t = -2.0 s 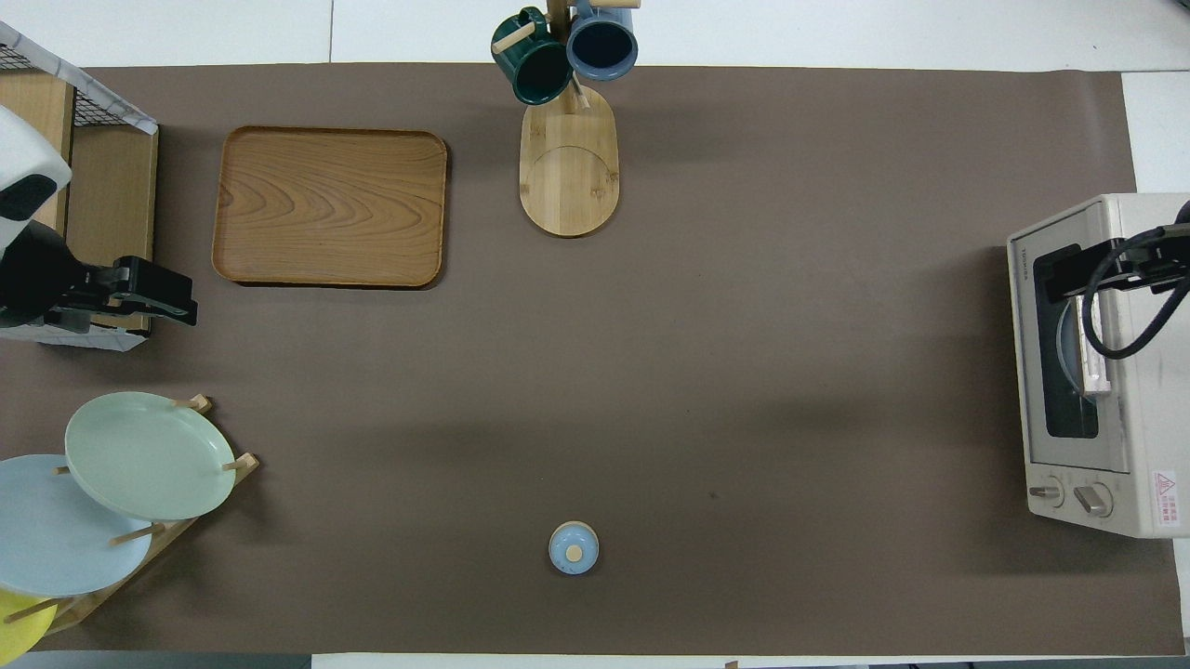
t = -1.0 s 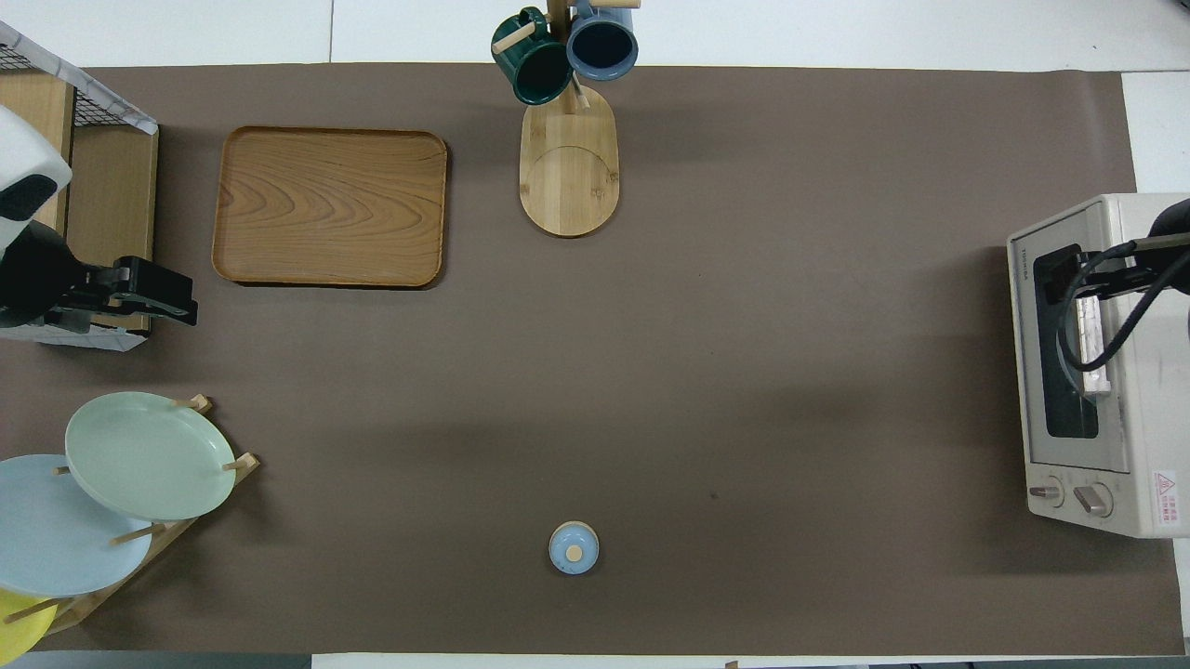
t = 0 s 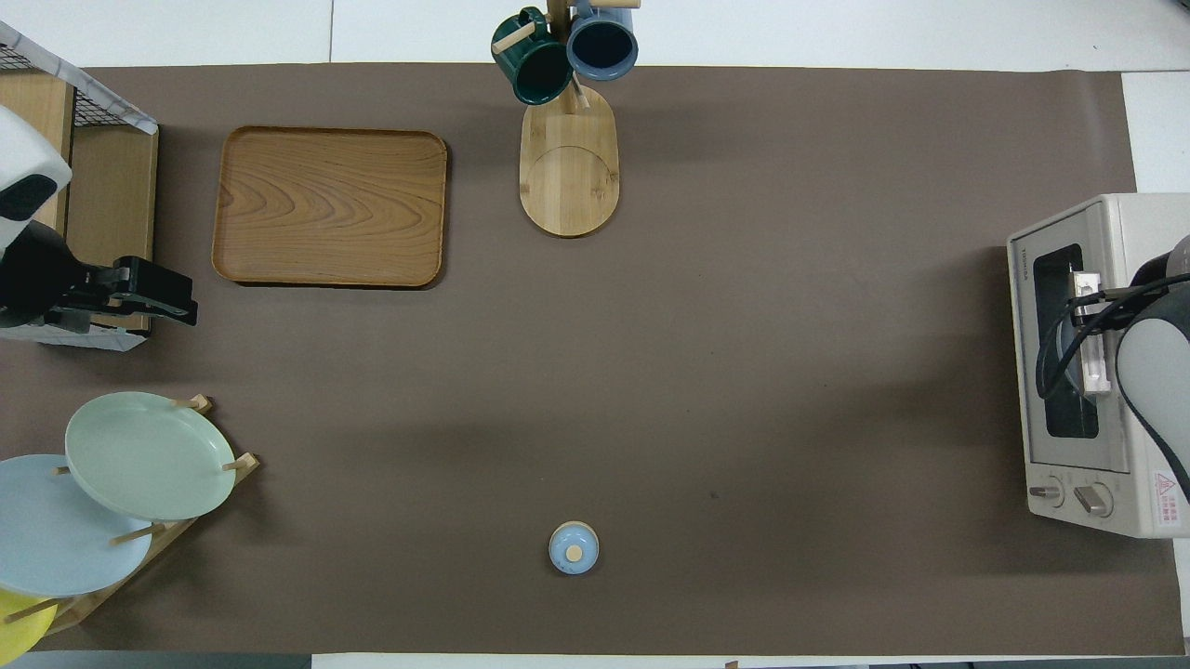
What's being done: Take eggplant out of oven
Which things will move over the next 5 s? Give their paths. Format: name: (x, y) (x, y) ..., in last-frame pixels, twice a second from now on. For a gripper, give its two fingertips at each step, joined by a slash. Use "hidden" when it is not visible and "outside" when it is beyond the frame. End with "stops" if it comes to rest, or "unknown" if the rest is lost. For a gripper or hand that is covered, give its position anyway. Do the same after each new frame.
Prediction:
toaster oven door: (1071, 338) (1070, 338) (1046, 340) (984, 345) (965, 349) stops
light blue plate: hidden hidden hidden hidden hidden hidden hidden hidden (1013, 327) (774, 365) (615, 386)
dark purple eggplant: hidden hidden hidden hidden hidden hidden hidden hidden hidden (651, 388) (621, 390)
robot's right gripper: (1088, 328)/(1087, 328) (1083, 330)/(1082, 330) (1019, 328)/(1018, 328) (907, 325)/(906, 325) (883, 327)/(883, 327) (876, 312)/(864, 312) (991, 332)/(957, 331) (979, 347)/(959, 347) (879, 341)/(877, 342) (663, 387)/(660, 387) (523, 395)/(521, 395)

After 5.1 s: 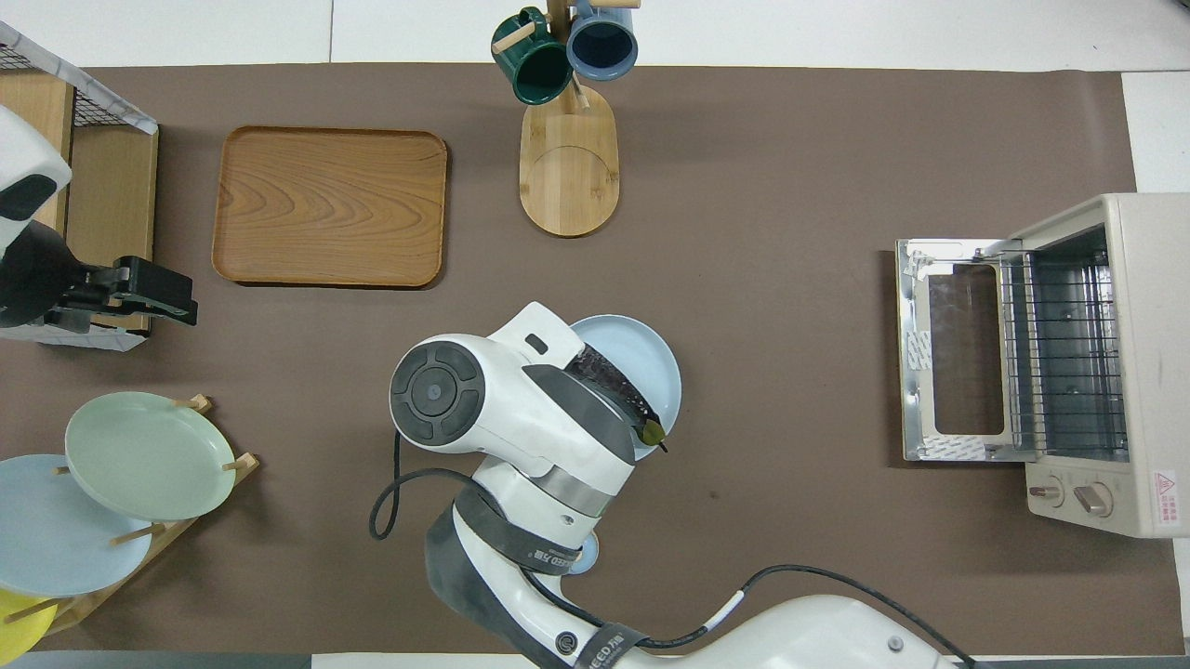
toaster oven door: (963, 349) (963, 349) (963, 349) (963, 349) (963, 349) (964, 349) (997, 345) (1045, 339) (1061, 338) (1069, 338) (1071, 338)
light blue plate: (608, 387) (588, 359) stops
dark purple eggplant: (614, 390) (586, 366) hidden (580, 364) (580, 364) (580, 364) (580, 364) (580, 364) (580, 365) (580, 366) (564, 341)
robot's left gripper: (185, 311)/(82, 319) (185, 311)/(82, 319) (184, 312)/(82, 319) (201, 310)/(99, 320) (395, 312)/(307, 341) (566, 321)/(506, 367) (605, 343)/(554, 387) (587, 336)/(544, 377) (588, 336)/(554, 369) (579, 345)/(563, 360) (533, 295)/(515, 310)
robot's right gripper: (521, 392)/(519, 392) (523, 357)/(515, 358) (657, 302)/(630, 305) (829, 310)/(828, 310) (868, 342)/(868, 342) (888, 345)/(887, 345) (932, 338)/(931, 338) (1042, 330)/(1041, 330) (1093, 339)/(1092, 339) (1110, 328)/(1106, 328) (1108, 320)/(1037, 330)

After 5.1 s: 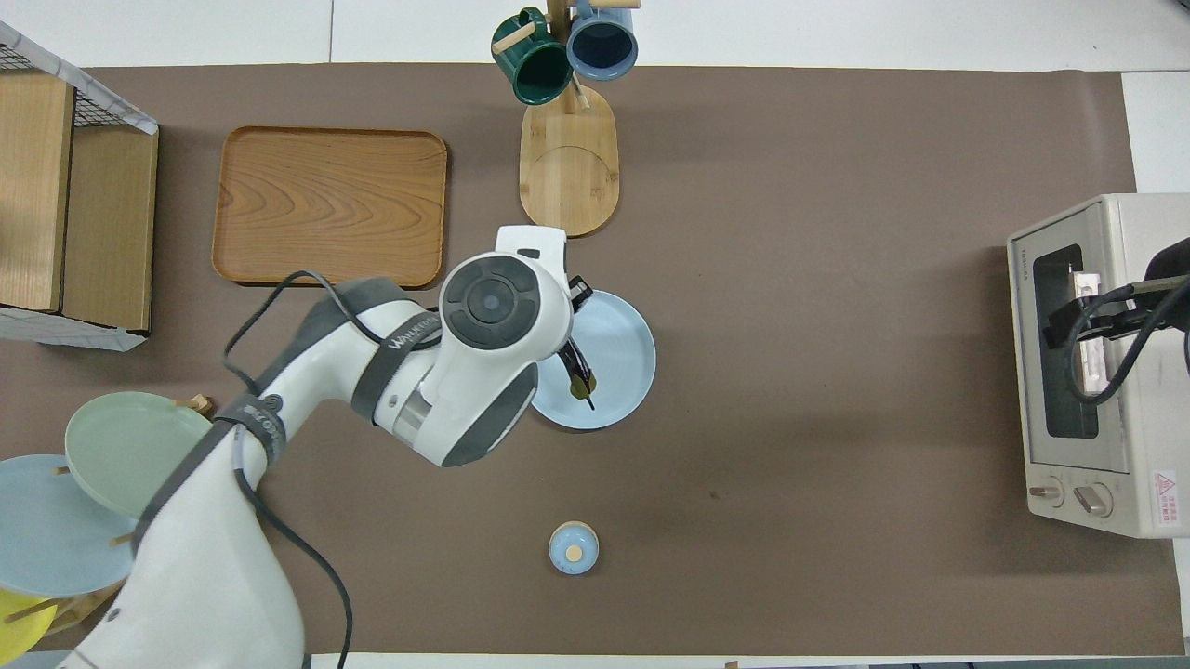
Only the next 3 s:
dark purple eggplant: (562, 336) (358, 241) (321, 222) (337, 217) stops
robot's left gripper: (512, 280)/(494, 295) (345, 208)/(323, 217) (330, 201)/(309, 207) (344, 195)/(324, 200) (305, 165)/(237, 182) (210, 203)/(121, 223) (217, 300)/(123, 316)
robot's right gripper: (1107, 314)/(1028, 325) (1137, 309)/(1041, 318) (1142, 335)/(1047, 340) (1173, 331)/(1075, 334) (1186, 320)/(1086, 322) outside/(1094, 303) outside/(1099, 303)

